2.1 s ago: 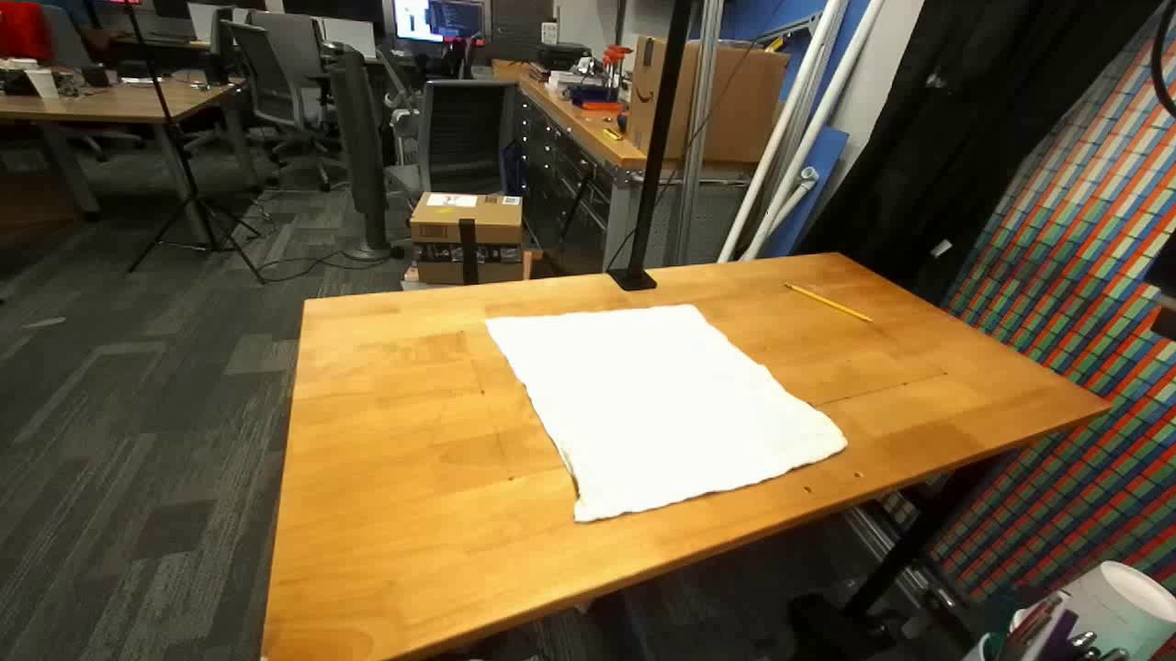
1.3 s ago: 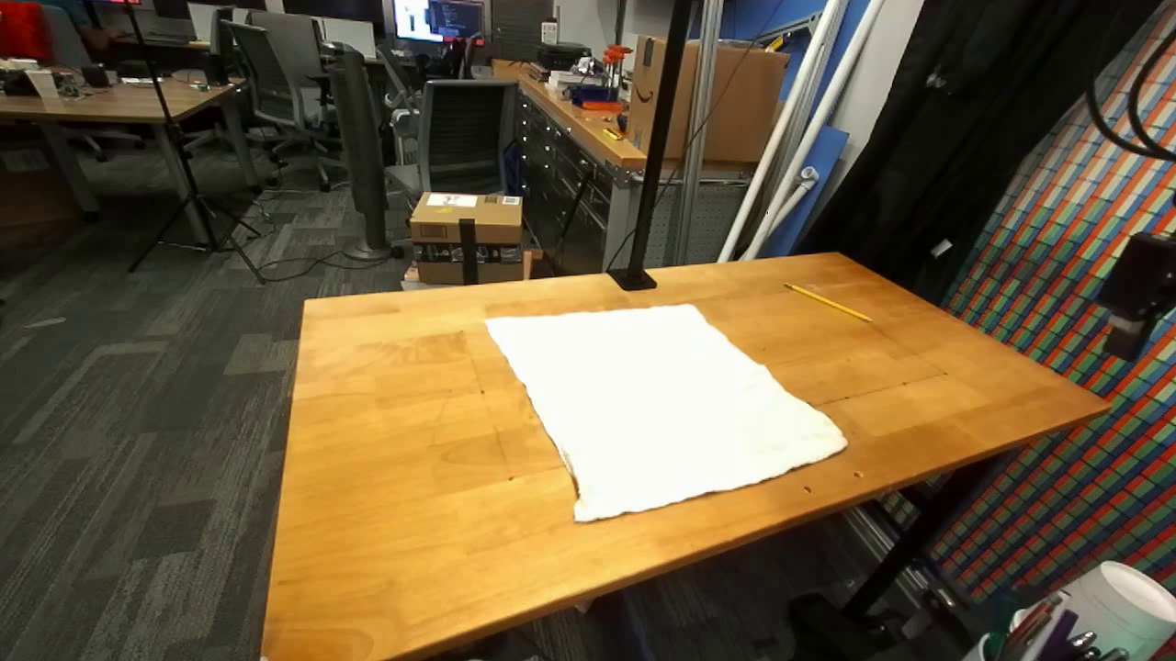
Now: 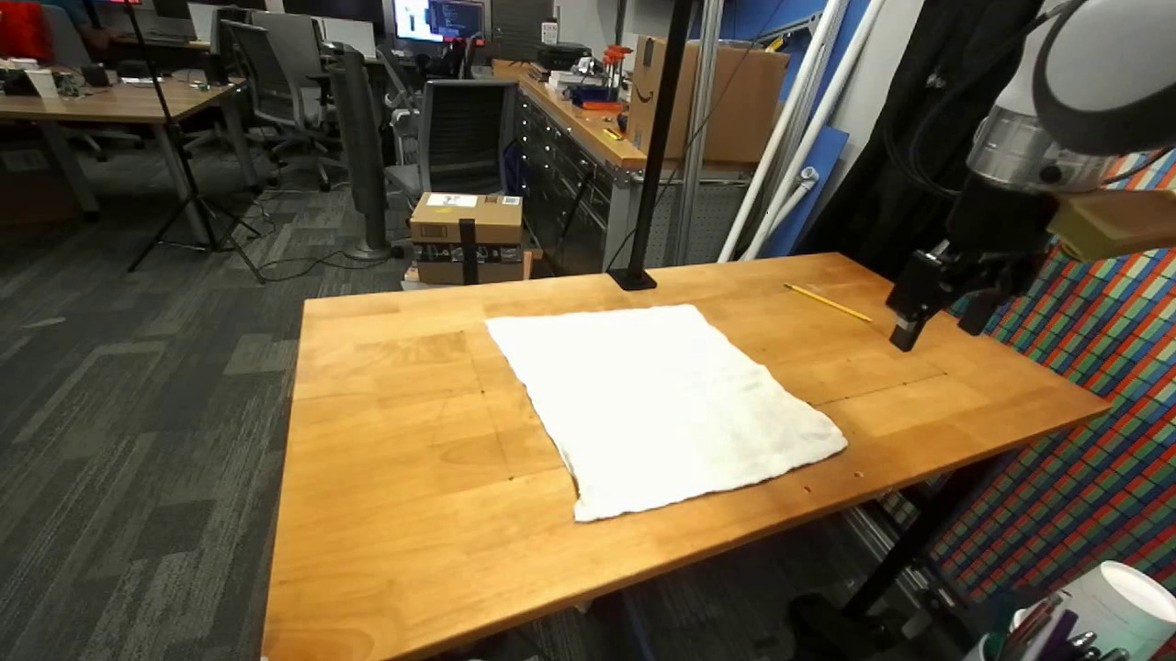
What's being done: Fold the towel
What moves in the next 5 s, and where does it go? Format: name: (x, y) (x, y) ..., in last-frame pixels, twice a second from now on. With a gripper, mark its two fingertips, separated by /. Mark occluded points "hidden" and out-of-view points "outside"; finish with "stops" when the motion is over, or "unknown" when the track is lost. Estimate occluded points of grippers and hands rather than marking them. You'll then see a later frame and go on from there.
white towel: (654, 404) (654, 404) (654, 404) (654, 404) (657, 404) (670, 405) (706, 409) (738, 422) (727, 426) (702, 426) (670, 420)
gripper: (969, 329)/(906, 345) (933, 359)/(872, 374) (897, 378)/(839, 389) (864, 397)/(810, 409) (839, 404)/(789, 416) (829, 408)/(800, 416) (854, 409)/(851, 409) (903, 424)/(900, 426) (812, 425)/(809, 427) (706, 402)/(703, 404) (612, 404)/(610, 405)

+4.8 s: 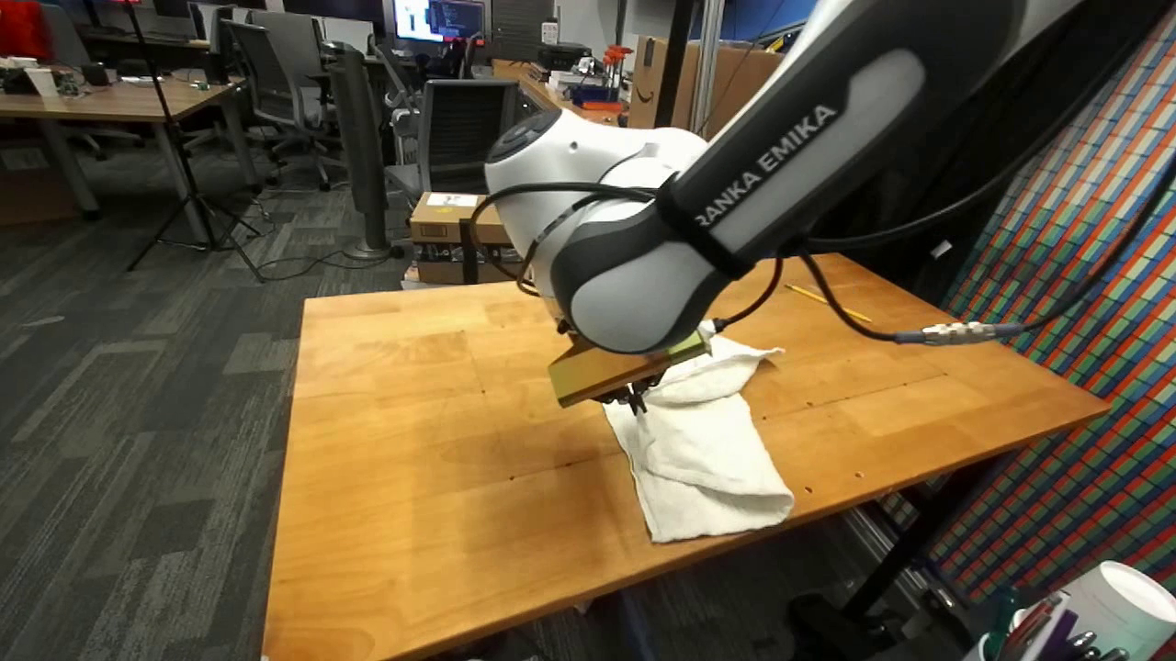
white towel: (687, 426) (645, 410) (621, 384) stops
gripper: (641, 406)/(638, 407) (589, 376)/(587, 377) (576, 305)/(574, 305) (573, 293)/(571, 294) (602, 306)/(578, 311) (654, 282)/(605, 292) (703, 285)/(653, 293) (710, 309)/(658, 305) (730, 336)/(678, 325) (749, 363)/(696, 350) (763, 379)/(710, 367)

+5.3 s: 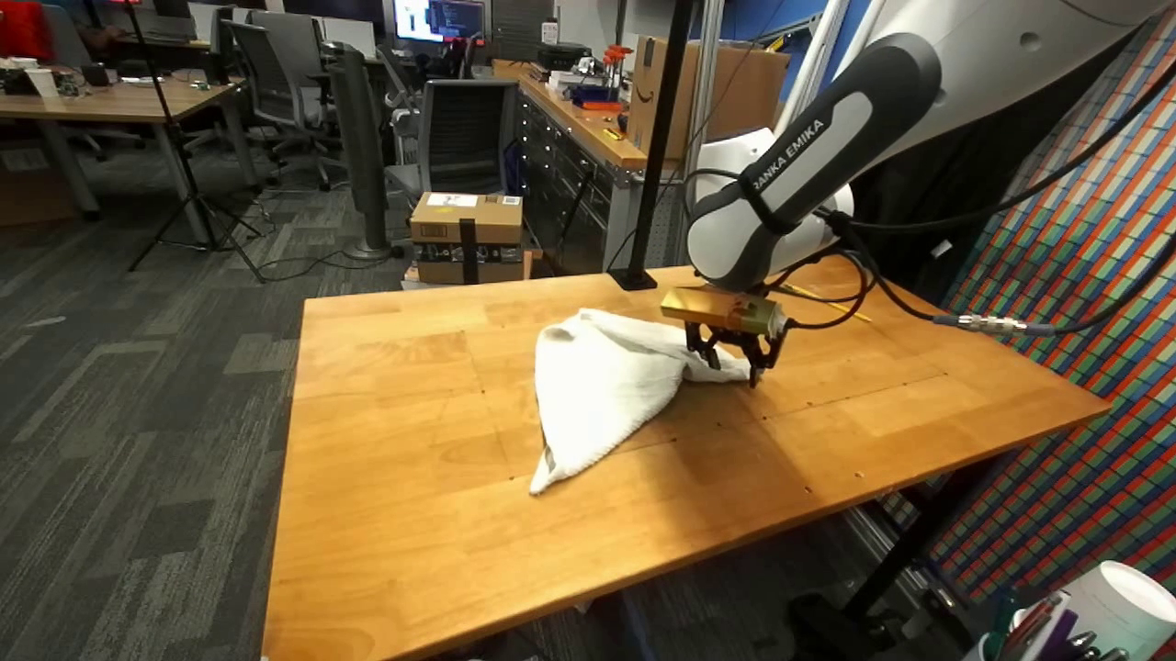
white towel: (617, 384) (627, 385) (622, 387) (612, 390) (602, 393) (599, 395) (599, 404) (599, 417) stops
gripper: (755, 383)/(717, 374) (747, 391)/(740, 390) (715, 358)/(709, 357) (644, 327)/(637, 327) (603, 330)/(596, 331) (586, 324)/(579, 325) (597, 353)/(589, 355) (622, 389)/(582, 403) (647, 390)/(571, 421) (650, 397)/(572, 427) (634, 409)/(554, 438)

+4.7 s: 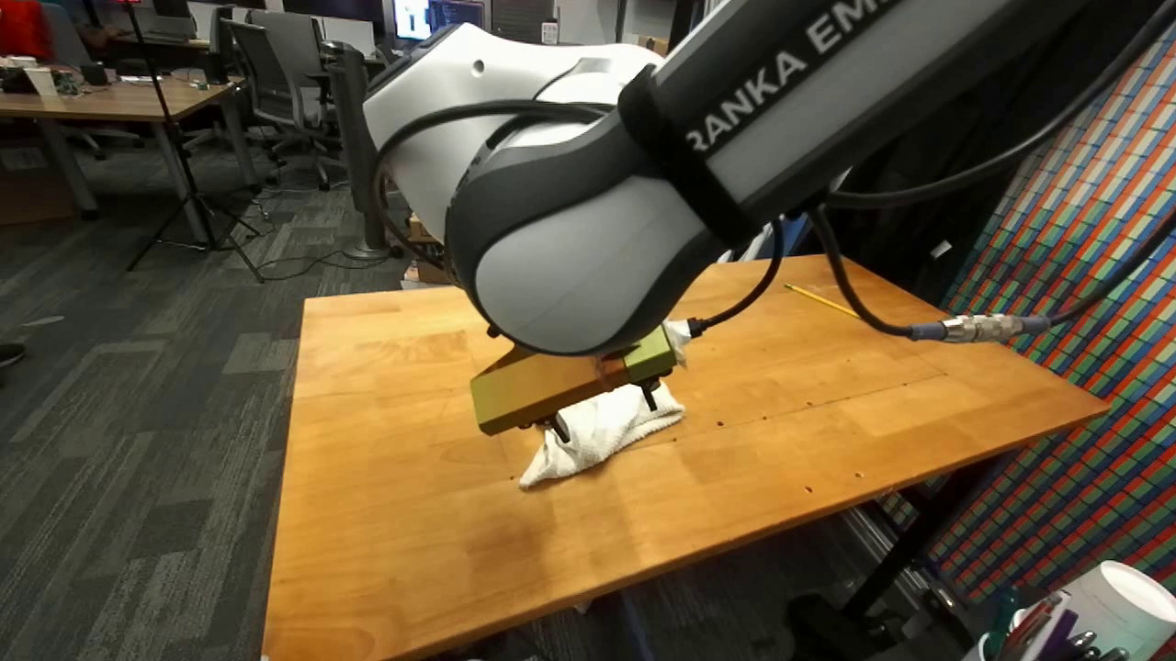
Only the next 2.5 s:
gripper: (646, 401)/(568, 431) (610, 408)/(528, 433) (591, 397)/(510, 419) (600, 399)/(520, 418) stops

